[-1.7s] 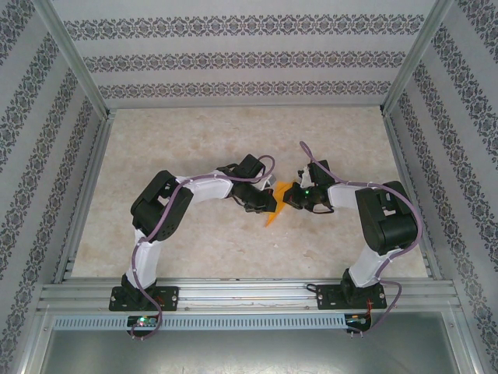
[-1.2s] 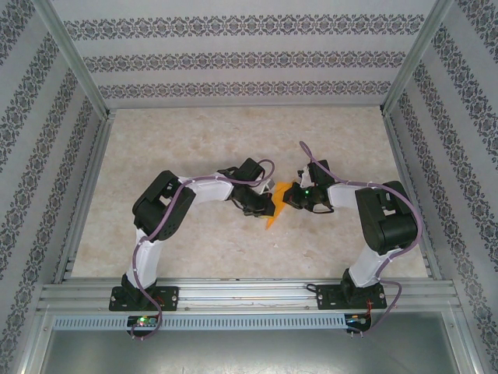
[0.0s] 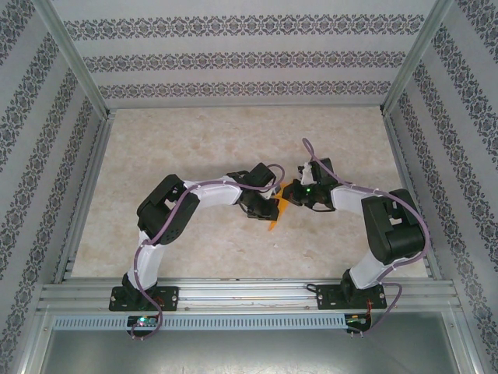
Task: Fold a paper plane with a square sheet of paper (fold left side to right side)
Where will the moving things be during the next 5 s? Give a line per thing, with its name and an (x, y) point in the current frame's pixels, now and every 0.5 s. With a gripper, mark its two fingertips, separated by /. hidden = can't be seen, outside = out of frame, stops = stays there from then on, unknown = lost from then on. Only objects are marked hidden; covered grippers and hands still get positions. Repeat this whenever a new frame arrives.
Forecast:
robot's right gripper: (281, 196)/(281, 196) (283, 200)/(283, 200) (288, 195)/(288, 195) (293, 187)/(293, 187) (295, 179)/(295, 179) (293, 175)/(293, 175) (277, 200)/(278, 200) (278, 206)/(278, 206) stops

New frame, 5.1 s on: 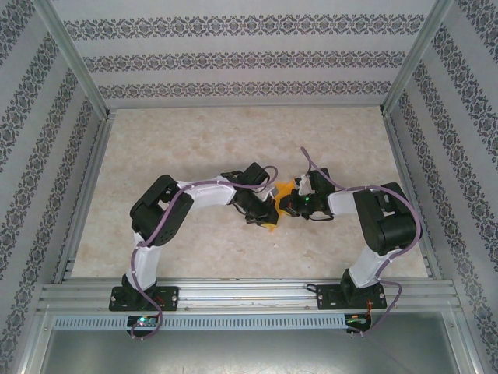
robot's left gripper: (276, 226)/(277, 226) (276, 227)/(277, 227) (275, 228)/(276, 228) (274, 229)/(275, 229) (274, 230)/(275, 230) (272, 235)/(273, 235) (266, 233)/(267, 233) (275, 223)/(277, 223) stops
robot's right gripper: (278, 209)/(278, 210) (278, 209)/(278, 209) (278, 210)/(278, 210) (278, 210)/(278, 210) (278, 210)/(278, 210) (277, 210)/(278, 210) (277, 210)/(277, 210) (277, 210)/(277, 210) (276, 207)/(276, 207) (280, 192)/(280, 192) (281, 194)/(281, 195)

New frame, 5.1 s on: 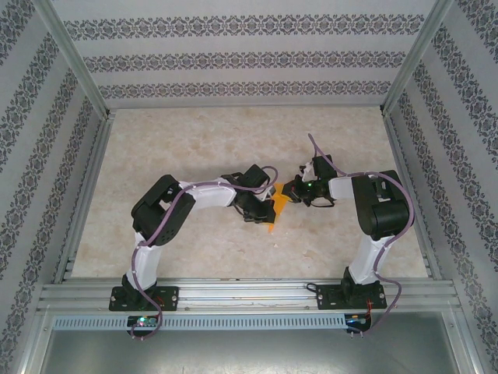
robot's left gripper: (272, 223)/(273, 223) (285, 207)/(286, 207) (283, 214)/(283, 214) (279, 219)/(279, 219) (276, 224)/(276, 224) (272, 232)/(272, 232) (269, 238)/(269, 238) (264, 236)/(265, 237) (270, 219)/(271, 219) stops
robot's right gripper: (281, 195)/(281, 195) (280, 195)/(281, 195) (280, 195)/(280, 195) (279, 196)/(280, 196) (278, 198)/(278, 198) (277, 199)/(278, 199) (277, 199)/(277, 199) (276, 199)/(276, 199) (273, 200)/(273, 200) (272, 200)/(272, 200) (278, 193)/(278, 194)

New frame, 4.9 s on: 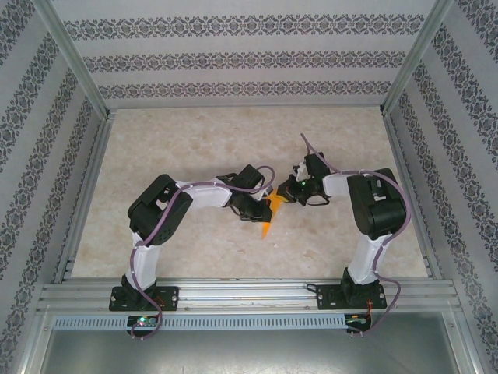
orange folded paper: (272, 206) (272, 206) (272, 206) (271, 206) (268, 206) (268, 205) (268, 205) (268, 205) (267, 204) (263, 199) (249, 185)
robot's left gripper: (269, 222)/(269, 222) (269, 223)/(269, 223) (269, 223)/(269, 223) (269, 223)/(269, 223) (266, 214)/(274, 213) (233, 195)/(245, 194) (193, 193)/(210, 189) (181, 195)/(198, 190) (179, 195)/(197, 190) (177, 195)/(196, 190) (166, 187)/(187, 180)
robot's right gripper: (276, 195)/(276, 195) (281, 189)/(281, 189) (288, 178)/(289, 178) (294, 183)/(294, 184) (294, 194)/(299, 198) (279, 198)/(292, 202) (258, 203)/(277, 202) (258, 203)/(274, 201) (264, 204)/(272, 203) (268, 196)/(268, 196) (258, 180)/(258, 180)

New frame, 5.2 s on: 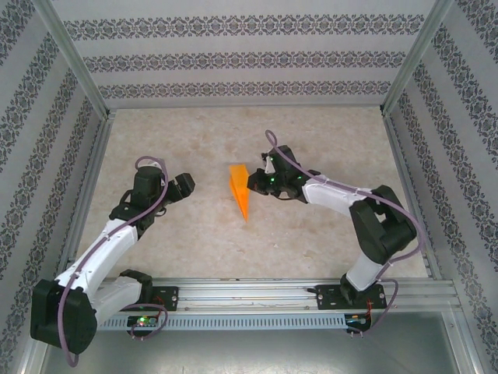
orange folded paper: (240, 187) (237, 193) (245, 196) stops
robot's left gripper: (169, 188)/(189, 180) (180, 193)/(198, 186) (183, 197)/(201, 190) (185, 196)/(202, 189) (185, 195)/(202, 187) (180, 190)/(198, 183) (179, 190)/(197, 183) (177, 189)/(195, 182) stops
robot's right gripper: (248, 185)/(248, 185) (246, 190)/(246, 190) (250, 194)/(251, 194) (249, 194)/(253, 196) (253, 190)/(262, 193) (240, 199)/(251, 200) (241, 201)/(250, 202) (241, 202)/(248, 203) (241, 204)/(246, 205) (240, 208)/(245, 208) (240, 209)/(244, 209)

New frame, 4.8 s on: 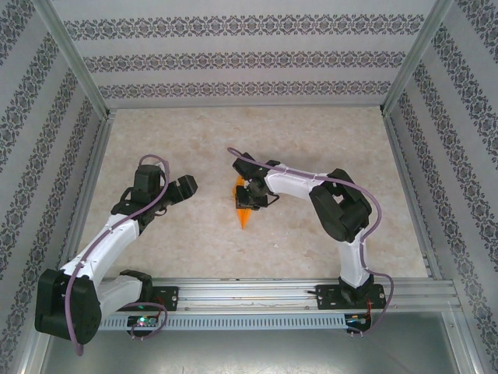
orange folded paper: (244, 198) (244, 197) (255, 170) (263, 160) (265, 165) stops
robot's left gripper: (174, 191)/(193, 183) (173, 191)/(192, 183) (168, 183)/(190, 178) (170, 181)/(193, 180) (170, 183)/(193, 182) (170, 183)/(194, 182) (170, 183)/(193, 182) (169, 181)/(193, 181) (169, 181)/(193, 180) (169, 180)/(193, 179) (159, 177)/(185, 174)
robot's right gripper: (241, 208)/(246, 208) (243, 208)/(243, 208) (256, 173)/(256, 173) (262, 168)/(262, 168) (265, 175)/(265, 175) (263, 175)/(265, 175) (262, 177)/(267, 177) (260, 176)/(270, 176) (260, 174)/(270, 174) (261, 173)/(272, 173) (273, 165)/(290, 165)

